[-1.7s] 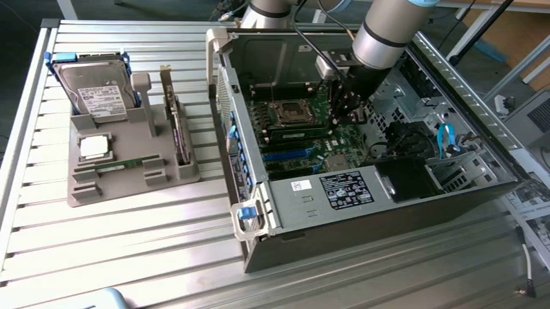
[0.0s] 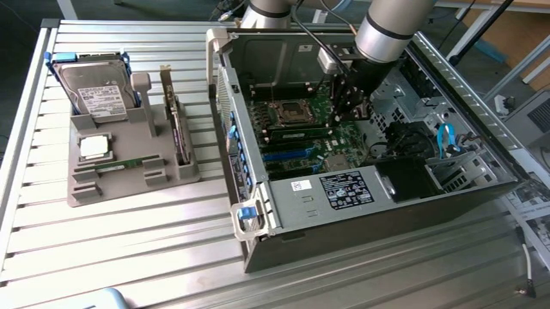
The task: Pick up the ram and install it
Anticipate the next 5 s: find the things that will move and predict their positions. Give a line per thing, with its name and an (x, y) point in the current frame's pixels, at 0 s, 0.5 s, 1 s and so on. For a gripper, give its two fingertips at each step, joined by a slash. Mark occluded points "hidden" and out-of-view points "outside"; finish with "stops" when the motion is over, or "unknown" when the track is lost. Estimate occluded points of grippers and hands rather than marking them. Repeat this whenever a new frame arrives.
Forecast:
black robot gripper: (333, 124)/(332, 122) (329, 125)/(328, 122) (325, 125)/(324, 122) (321, 125)/(320, 123) (315, 126)/(314, 123) (310, 126)/(310, 124) (307, 127)/(306, 124) (303, 127)/(302, 125) (300, 128)/(299, 125) (296, 128)/(295, 125) (294, 128)/(293, 126)

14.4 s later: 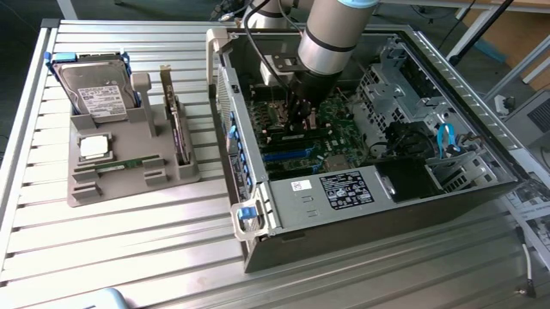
black robot gripper: (289, 134)/(288, 131) (289, 134)/(288, 131) (289, 133)/(288, 131) (289, 132)/(288, 129) (290, 129)/(289, 127) (291, 126)/(290, 124) (292, 123)/(291, 120) (293, 120)/(293, 117) (295, 116)/(294, 114) (296, 112)/(295, 110) (297, 109)/(296, 106)

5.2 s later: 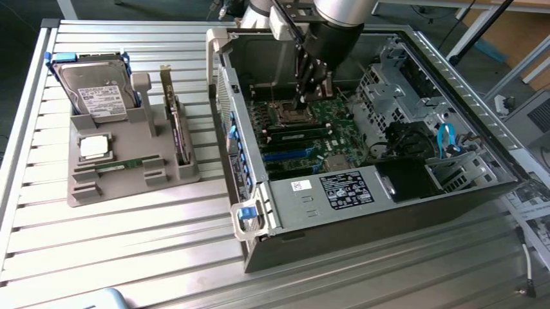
black robot gripper: (297, 107)/(297, 105) (300, 107)/(299, 104) (304, 106)/(303, 104) (308, 106)/(308, 103) (314, 105)/(313, 103) (319, 105)/(318, 102) (321, 104)/(320, 102) (323, 104)/(322, 101) (324, 103)/(324, 101) (325, 102)/(324, 99) (327, 98)/(326, 96)

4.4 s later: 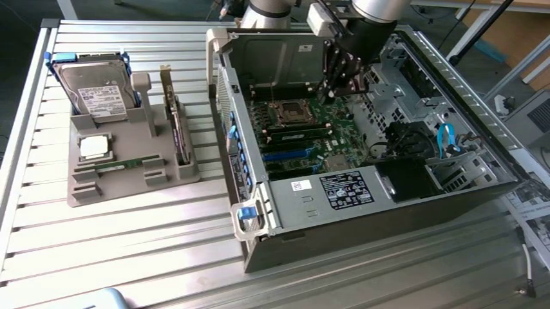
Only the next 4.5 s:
black robot gripper: (325, 102)/(324, 100) (326, 99)/(326, 96) (328, 97)/(327, 94) (328, 95)/(327, 93) stops

